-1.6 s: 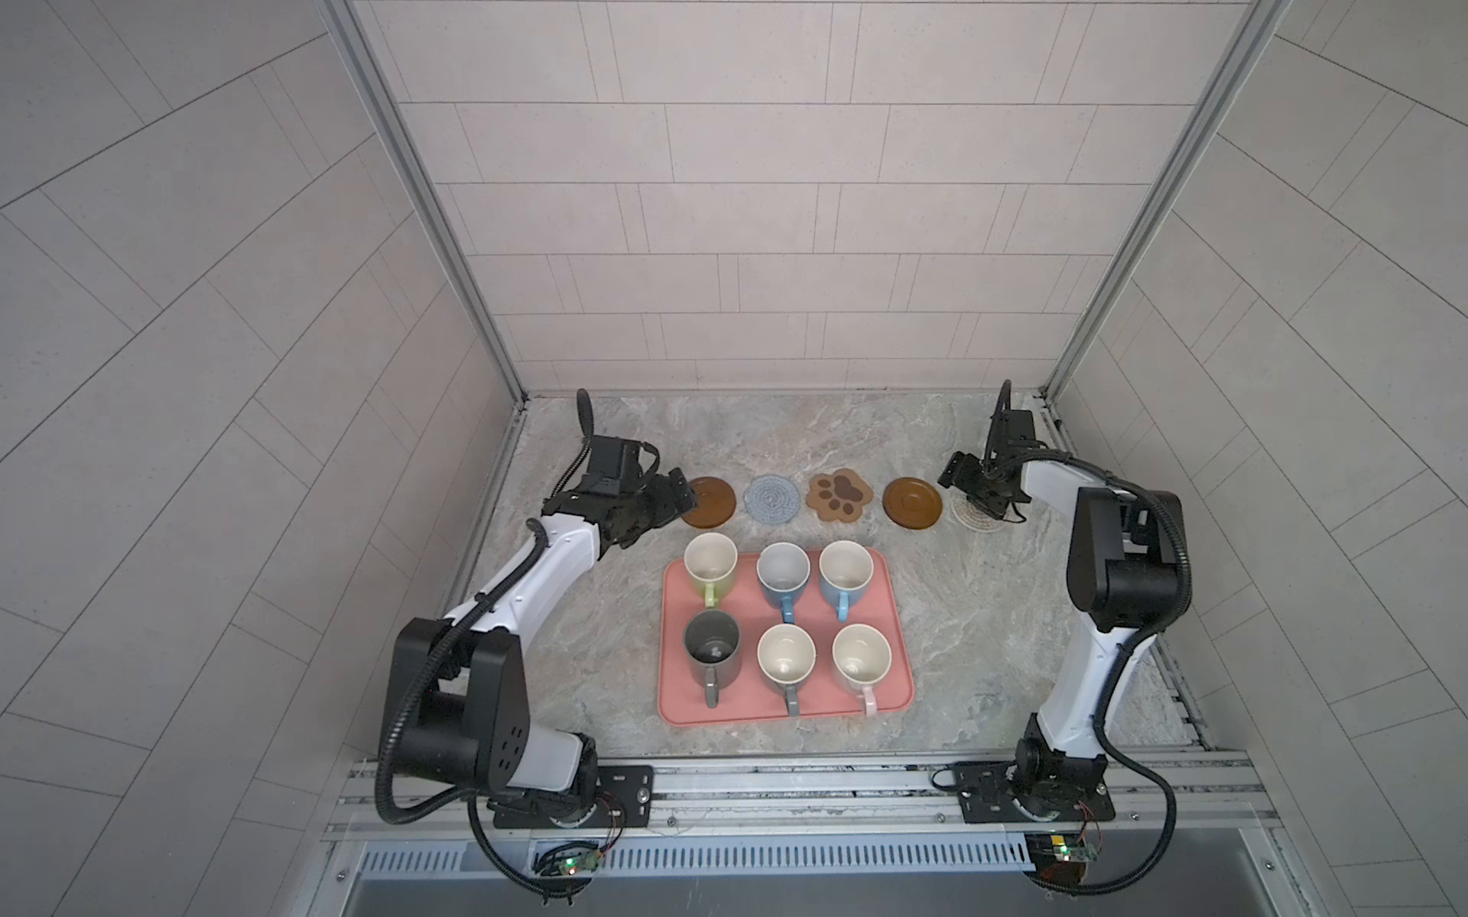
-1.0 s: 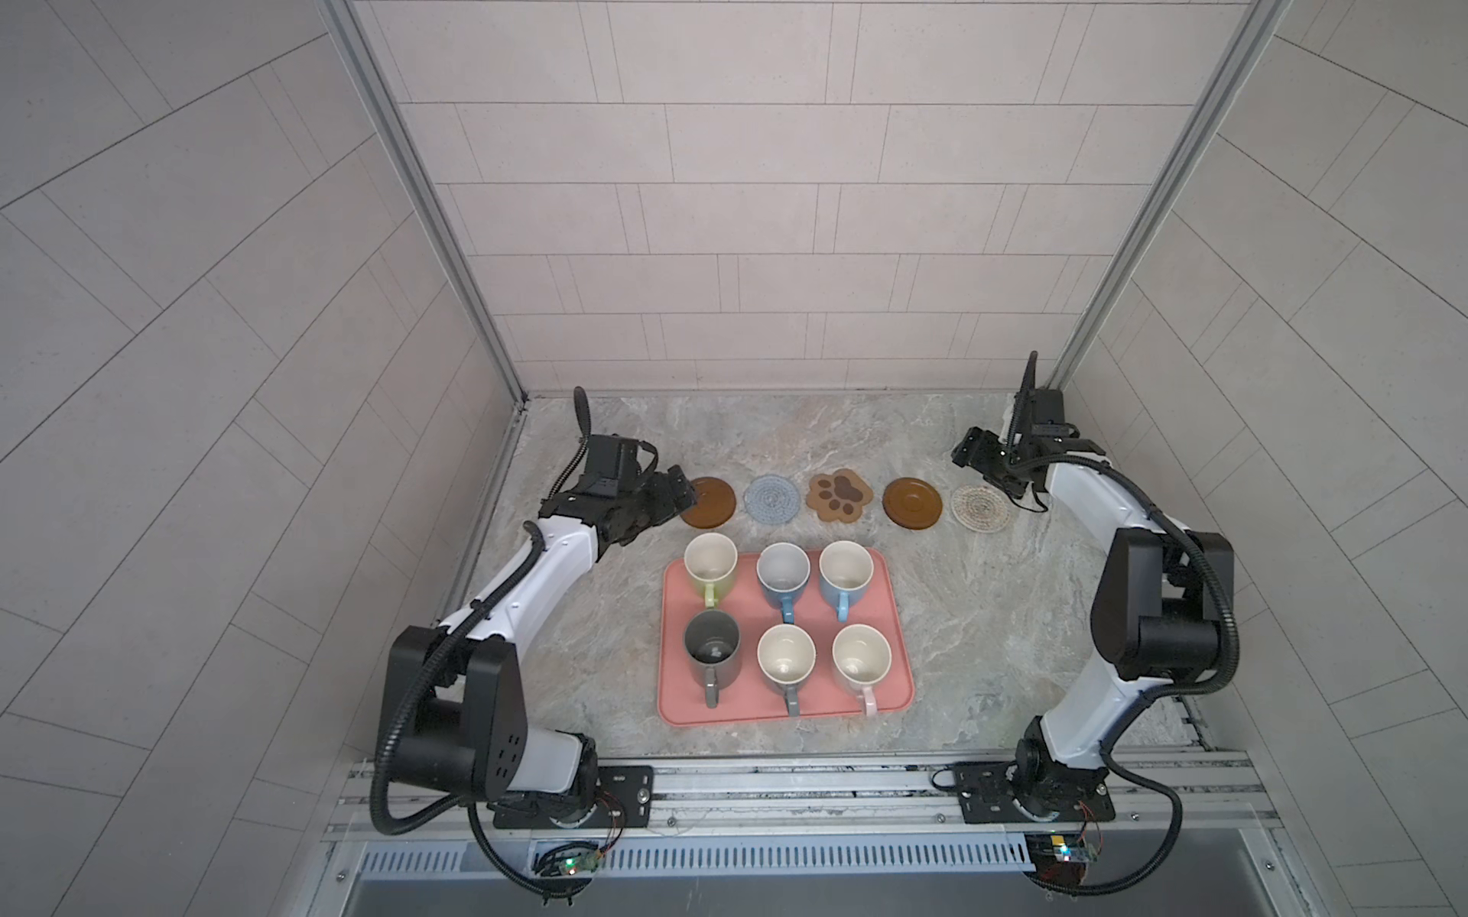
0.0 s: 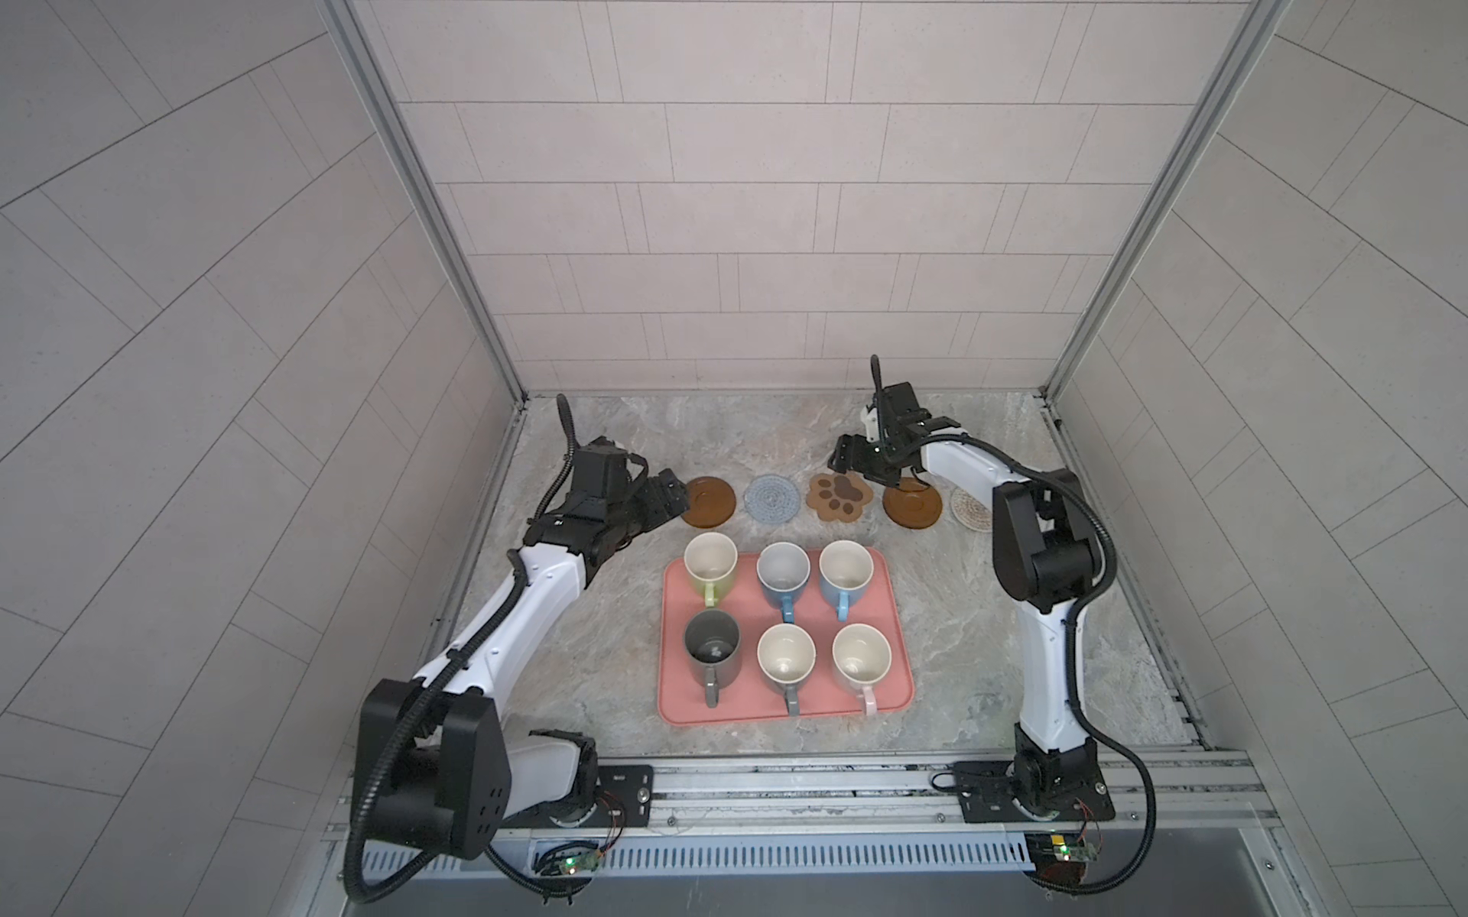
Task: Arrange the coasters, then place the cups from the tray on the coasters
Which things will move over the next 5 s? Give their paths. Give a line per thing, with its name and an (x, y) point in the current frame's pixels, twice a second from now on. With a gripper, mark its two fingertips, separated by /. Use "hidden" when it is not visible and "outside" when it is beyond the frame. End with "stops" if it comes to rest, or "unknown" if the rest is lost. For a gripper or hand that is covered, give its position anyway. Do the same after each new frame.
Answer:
left gripper: (686, 507)/(674, 479) (686, 507)/(674, 479) (685, 506)/(674, 478) (684, 504)/(671, 476) (684, 502)/(670, 475) (674, 502)/(660, 474) (664, 514)/(650, 485) (670, 530)/(656, 502) (673, 540)/(659, 512) stops
right gripper: (828, 465)/(842, 442) (807, 460)/(820, 437) (794, 457)/(808, 433) (796, 458)/(809, 433) (805, 449)/(815, 424) (850, 448)/(856, 420) (876, 490)/(881, 460) (899, 533)/(904, 501) (896, 574)/(900, 541) (860, 604)/(857, 571) (832, 611)/(828, 581)

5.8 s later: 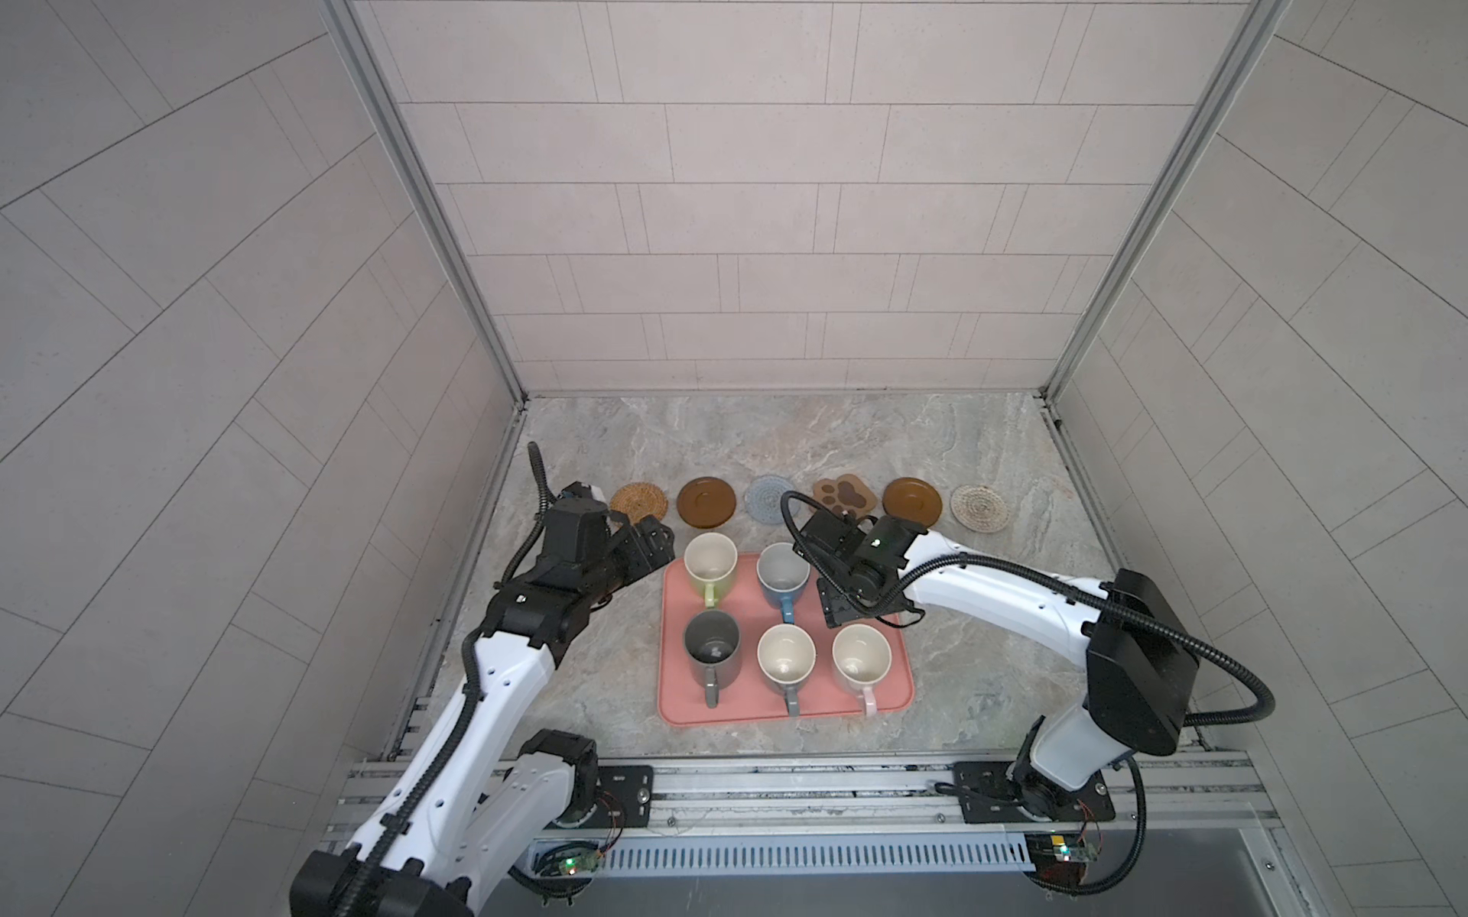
light blue mug with cream interior: hidden (844, 575) (844, 575) (846, 573) (849, 573) (851, 571) (854, 565) (858, 553) (880, 527) (916, 503) (940, 494)
right gripper: (828, 619)/(823, 591) (837, 617)/(835, 591) (849, 617)/(844, 591) (853, 617)/(849, 594) (853, 614)/(849, 599) (853, 613)/(851, 601) (858, 611)/(854, 599) (863, 599)/(858, 588) (881, 573)/(877, 562) (914, 545)/(912, 533) (938, 529)/(936, 518)

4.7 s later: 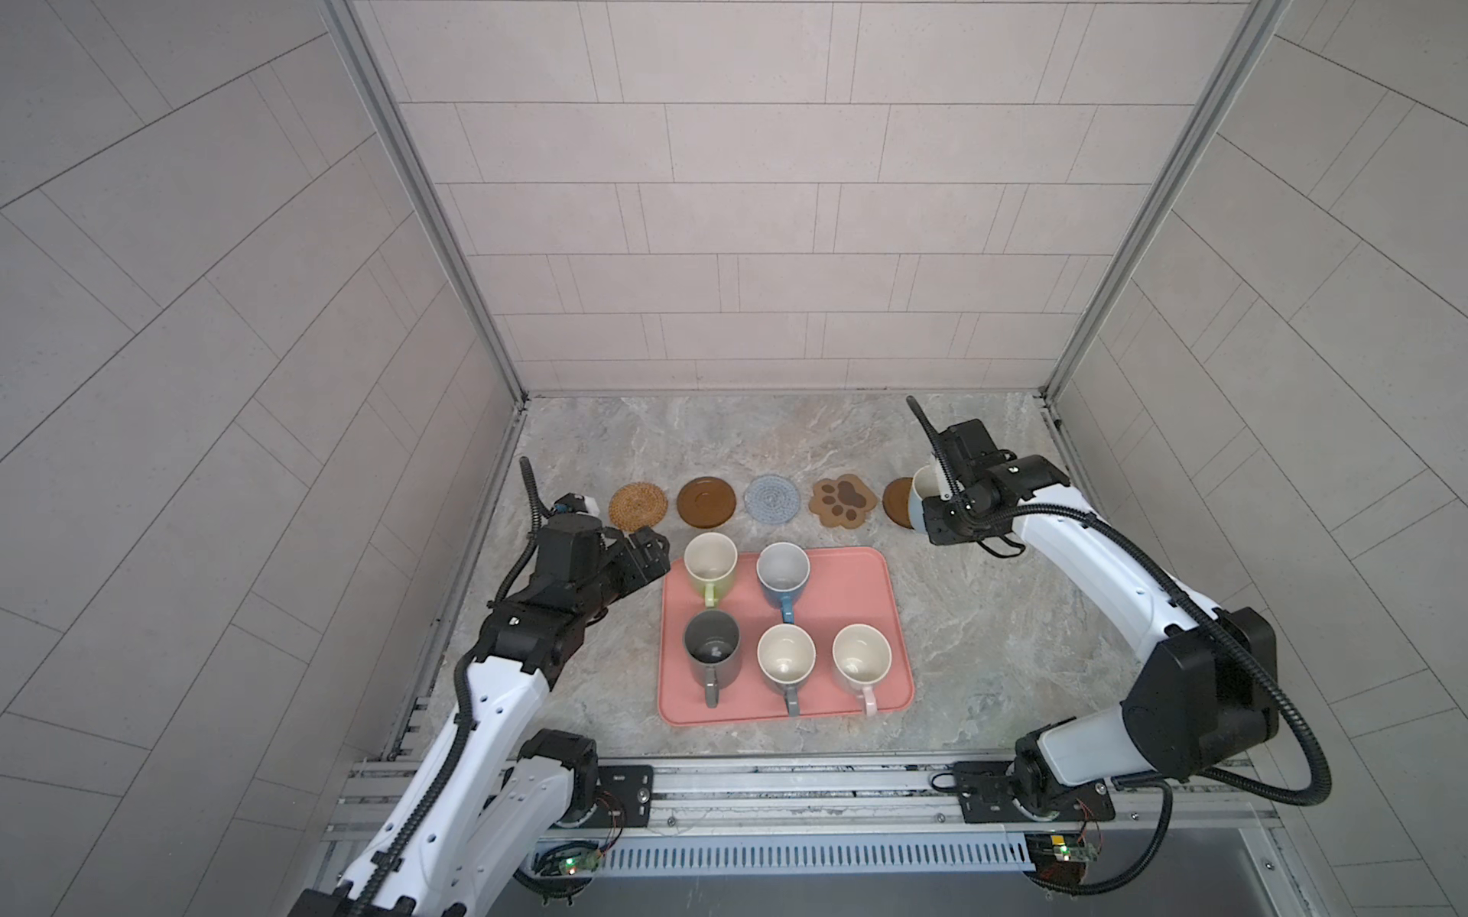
light blue mug with cream interior: (934, 495) (945, 494) (963, 490) (975, 487) (984, 485) stops
right gripper: (931, 534)/(929, 523) (945, 525)/(942, 514) (963, 515)/(961, 504) (977, 511)/(974, 500) (986, 508)/(984, 496) (990, 505)/(988, 493) (993, 504)/(991, 493) (993, 508)/(989, 489) (997, 508)/(993, 485) stops

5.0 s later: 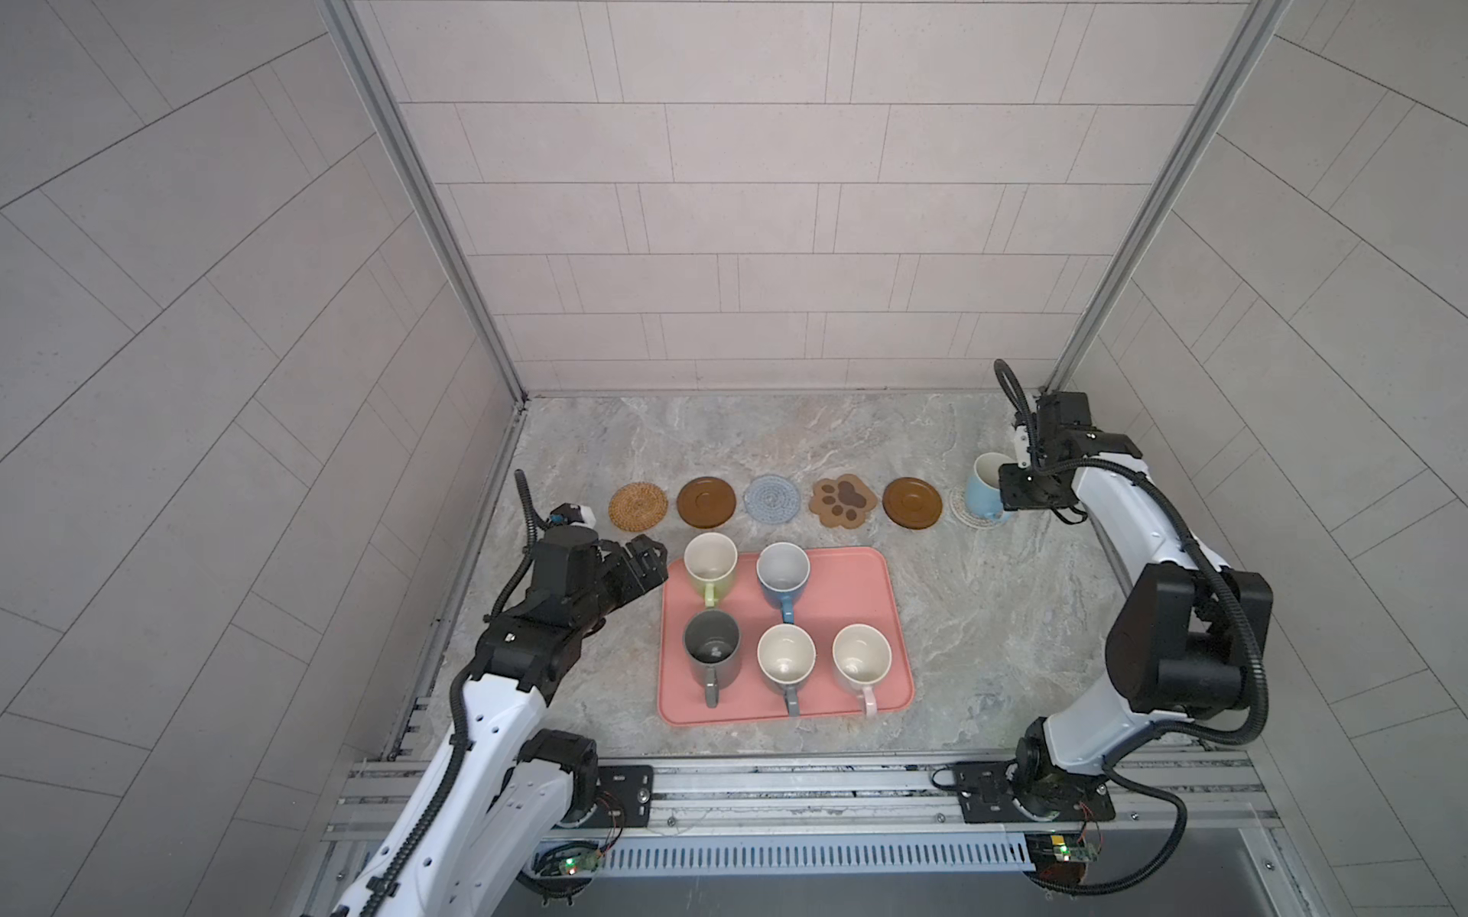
right gripper: (1005, 507)/(1002, 477) (952, 523)/(949, 492) (899, 538)/(895, 507) (833, 568)/(827, 537) (787, 600)/(781, 570) (775, 615)/(770, 588) (776, 624)/(771, 598) (776, 626)/(773, 605) (775, 624)/(773, 610) (781, 619)/(779, 608) (802, 604)/(800, 593)

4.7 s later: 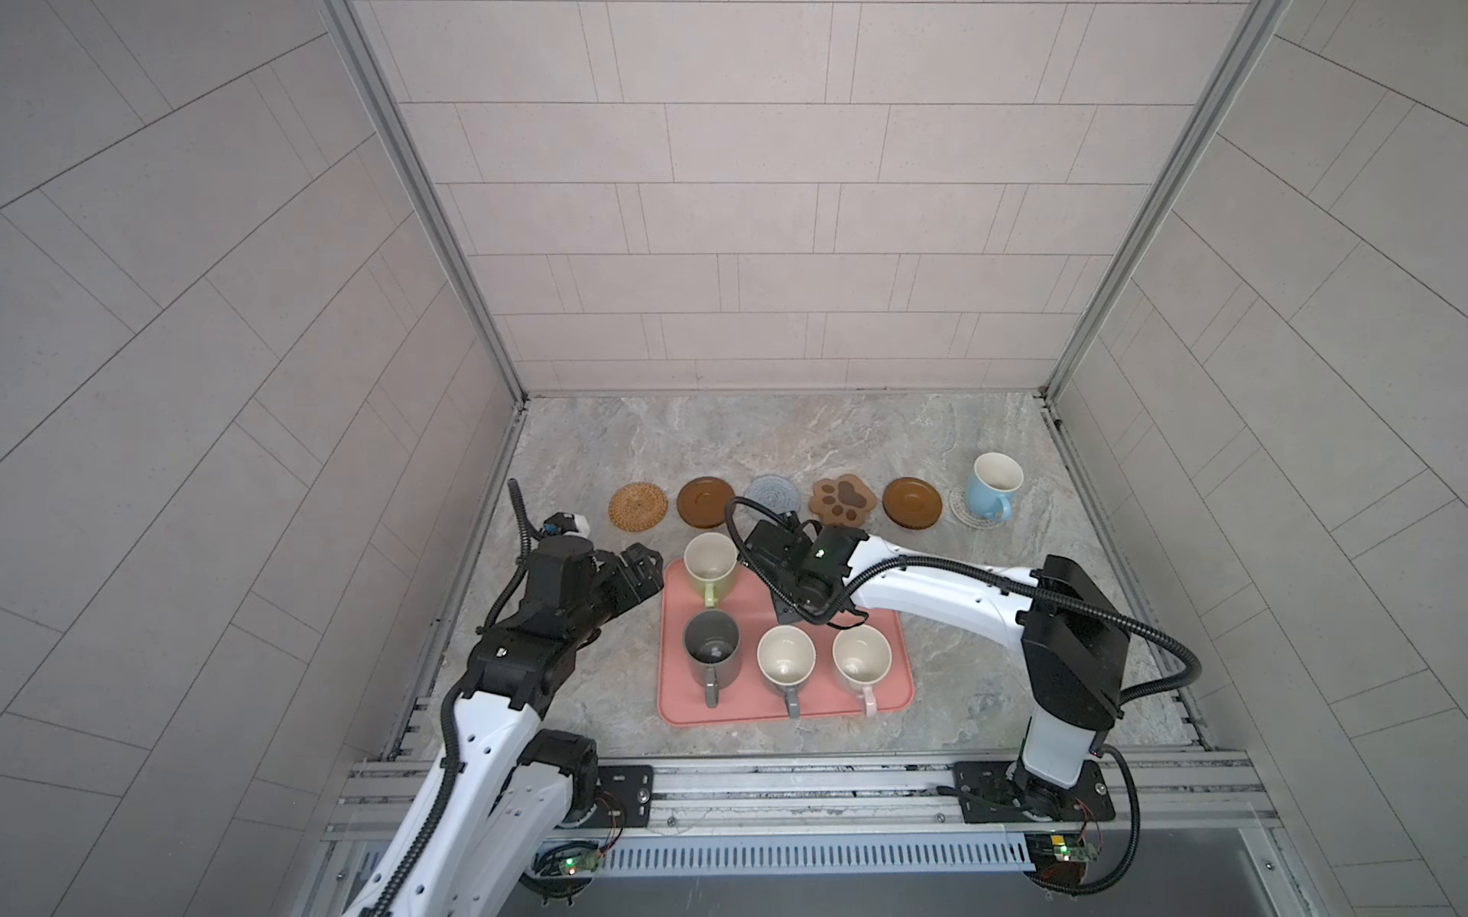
right gripper: (784, 617)/(782, 605) (814, 596)/(812, 585) (856, 562)/(854, 550) (890, 529)/(888, 518) (903, 510)/(901, 499) (907, 504)/(905, 492) stops

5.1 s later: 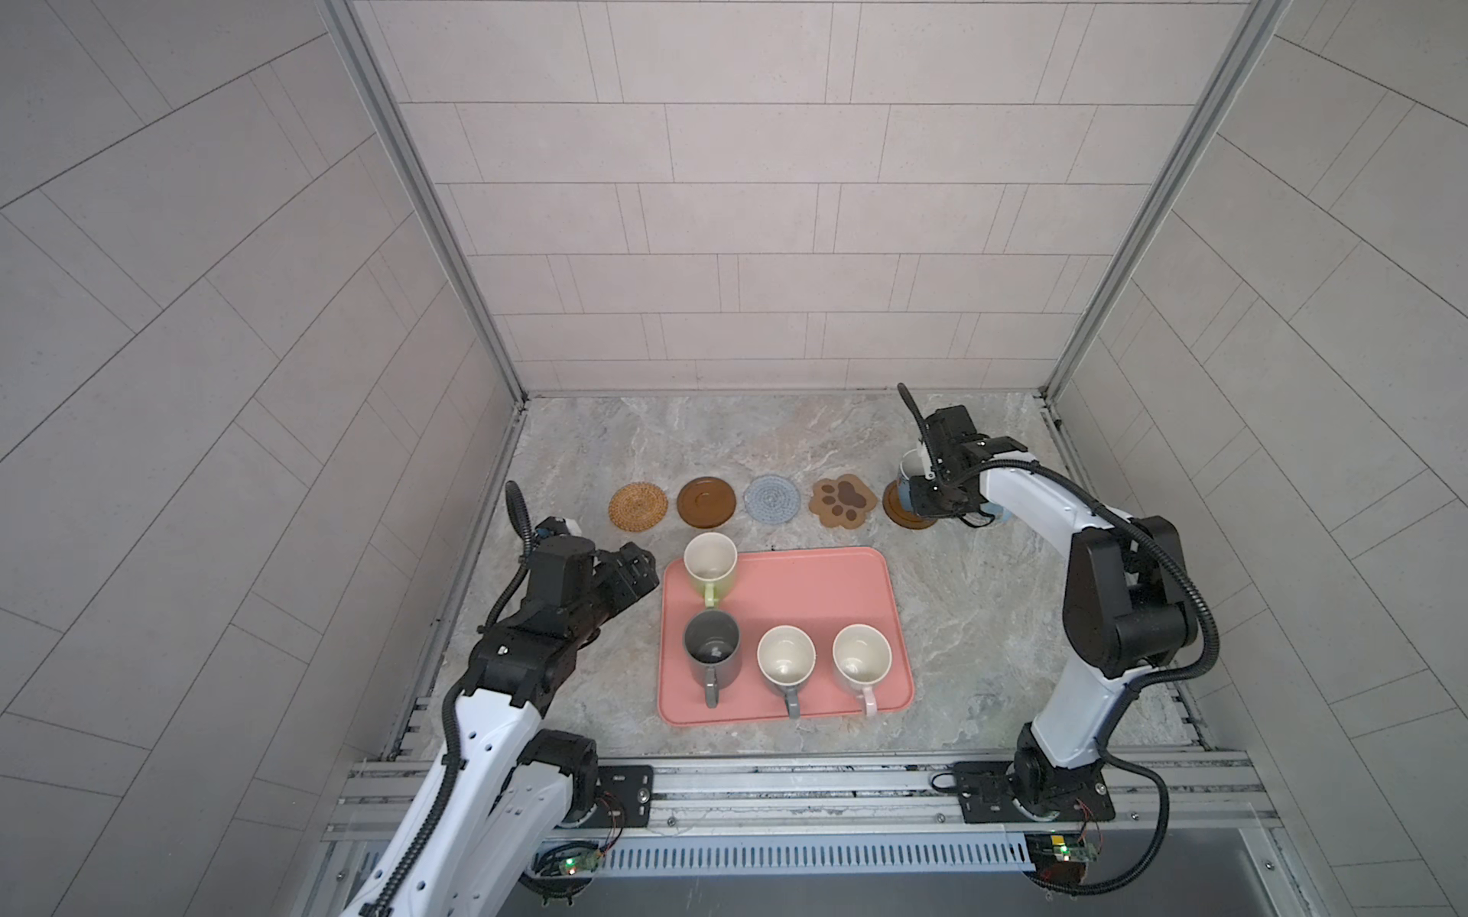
right gripper: (917, 511)/(913, 491) (920, 514)/(915, 486) (917, 504)/(914, 474) (864, 523)/(858, 491) (782, 562)/(773, 531) (723, 593)/(716, 563) (700, 605)/(693, 577) (702, 608)/(695, 582) (708, 611)/(702, 588) (716, 612)/(709, 594) (718, 612)/(713, 601)

